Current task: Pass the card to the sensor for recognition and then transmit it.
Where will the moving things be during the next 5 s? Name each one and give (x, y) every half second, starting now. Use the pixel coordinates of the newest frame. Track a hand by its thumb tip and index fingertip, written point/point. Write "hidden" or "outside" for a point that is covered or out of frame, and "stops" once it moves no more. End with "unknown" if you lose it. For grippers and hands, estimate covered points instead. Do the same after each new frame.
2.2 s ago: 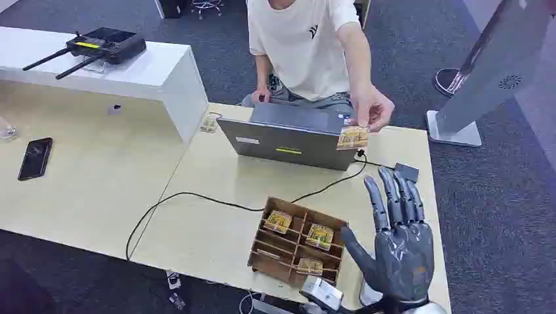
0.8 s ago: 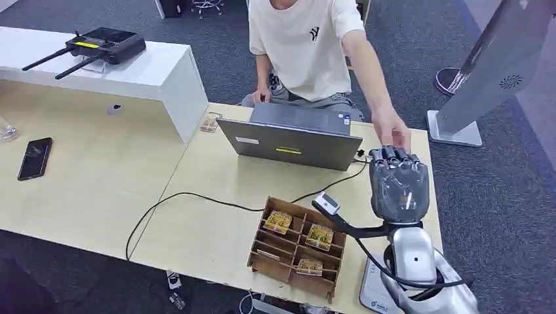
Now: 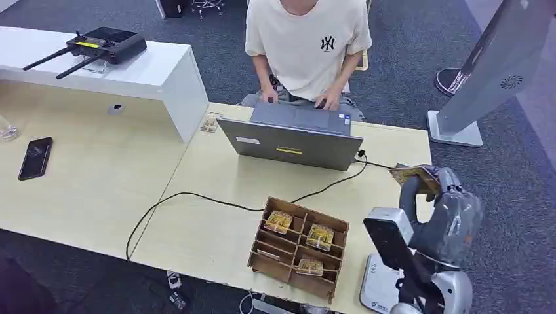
yellow printed card: (415, 180) (436, 251) (414, 264) (392, 278) (376, 289) (380, 287) (380, 283) (384, 280) (387, 277) (396, 275) (402, 278)
robot hand: (414, 179)/(426, 170) (444, 250)/(452, 253) (421, 262)/(429, 265) (398, 275)/(406, 277) (381, 284)/(388, 287) (384, 283)/(392, 286) (383, 279)/(392, 282) (387, 277)/(396, 280) (391, 273)/(400, 276) (400, 271)/(408, 274) (406, 273)/(414, 277)
human hand on the left: (276, 97)/(274, 104) (279, 100)/(275, 107) (279, 94)/(275, 101) (279, 89)/(275, 96) (279, 87)/(274, 94) (274, 99)/(270, 105) (265, 101)/(261, 108) (281, 96)/(278, 103) (281, 97)/(276, 104) (267, 101)/(262, 108) (262, 101)/(257, 108)
human hand on the right: (316, 106)/(326, 109) (313, 107)/(319, 111) (321, 107)/(327, 112) (330, 107)/(335, 113) (337, 108)/(341, 114) stops

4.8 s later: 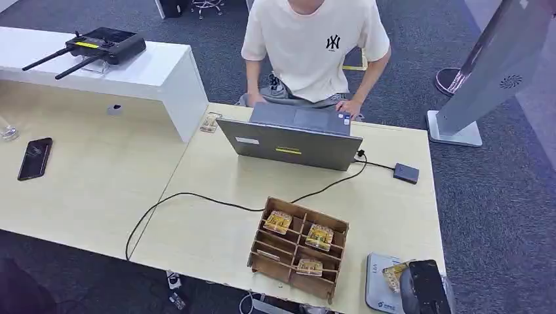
yellow printed card: (402, 276) (402, 281) (398, 282) (393, 283) (390, 283) (394, 281) (444, 259) (456, 248) hidden hidden hidden
robot hand: (407, 271)/(414, 275) (406, 275)/(414, 279) (402, 276)/(411, 280) (397, 278)/(406, 282) (393, 279)/(403, 282) (396, 277)/(406, 279) (445, 256)/(454, 256) (457, 247)/(465, 246) (422, 205)/(426, 200) (377, 154)/(378, 144) (349, 139)/(358, 119)
human hand on the left: (262, 101)/(257, 108) (261, 101)/(256, 108) (287, 96)/(276, 102) (256, 104)/(252, 110) (255, 105)/(250, 110) (257, 103)/(252, 109) (256, 103)/(251, 109) (256, 103)/(252, 109) (255, 104)/(250, 109) stops
human hand on the right: (336, 108)/(341, 114) (334, 108)/(340, 114) (334, 108)/(339, 114) (333, 108)/(338, 114) (333, 108)/(338, 114) (333, 108)/(338, 114) (331, 105)/(335, 111) (327, 78)/(323, 73) (328, 91)/(331, 82) (330, 115)/(344, 106) (339, 131)/(360, 123)

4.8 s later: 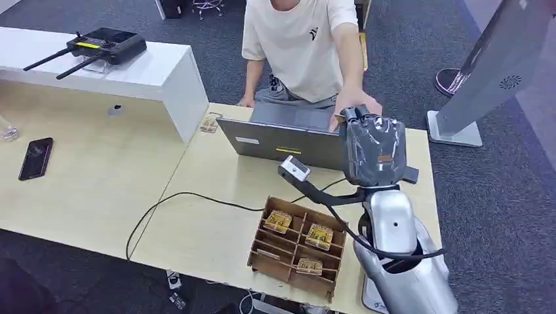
robot hand: (351, 123)/(349, 110) (347, 162)/(372, 133) (343, 201)/(395, 156) (337, 240)/(399, 184) (328, 280)/(377, 221) (329, 285)/(332, 263) (328, 280)/(324, 278) (306, 292)/(308, 247) (296, 280)/(291, 243) (298, 272)/(293, 241) (305, 269)/(303, 240)
human hand on the right: (331, 129)/(352, 121) (351, 134)/(372, 126) (370, 138)/(393, 131) (382, 141)/(405, 135) (383, 144)/(406, 136) (382, 145)/(409, 138) (383, 143)/(407, 135) (380, 146)/(407, 141) stops

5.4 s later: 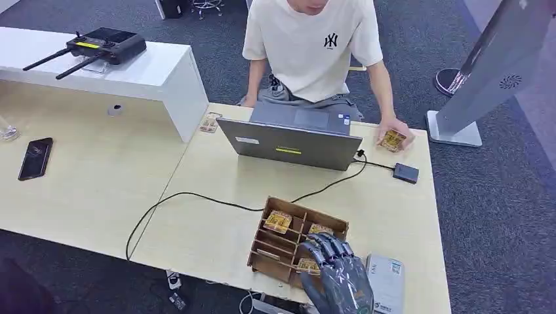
yellow printed card: (393, 141) (394, 137) (395, 136) (393, 140) (391, 141) (390, 140) (390, 141) (389, 143) (386, 149) (381, 150) hidden
yellow printed card: (310, 267) (310, 267) (310, 267) (310, 267) (311, 270) (311, 273) (313, 275) (321, 266) (335, 265) (345, 264) hidden
robot hand: (303, 274)/(300, 244) (301, 278)/(296, 252) (304, 281)/(299, 257) (307, 283)/(302, 259) (309, 282)/(306, 266) (311, 281)/(307, 270) (314, 279)/(311, 270) (326, 270)/(326, 263) (345, 269)/(346, 264) (353, 268)/(355, 262) (353, 228)/(354, 219)
human hand on the right: (378, 144)/(407, 141) (380, 142)/(406, 136) (380, 139)/(408, 134) (380, 145)/(405, 140) (380, 145)/(403, 141) (380, 145)/(402, 142) (379, 143)/(402, 142) (379, 142)/(400, 145) (379, 143)/(398, 147) (380, 141)/(396, 147) (372, 128)/(391, 137)

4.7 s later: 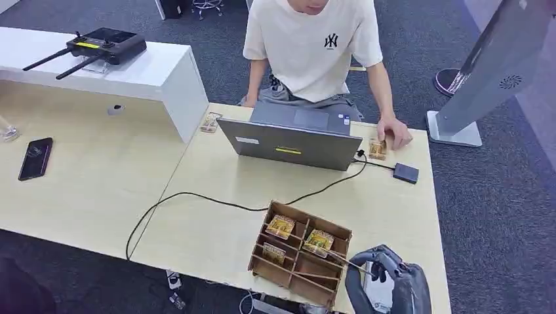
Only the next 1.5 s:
robot hand: (354, 265)/(355, 259) (352, 202)/(353, 192) (351, 139)/(351, 125) (361, 116)/(361, 99)
human hand on the right: (381, 139)/(395, 147) (366, 121)/(388, 130) (351, 103)/(381, 114) (352, 112)/(378, 105)

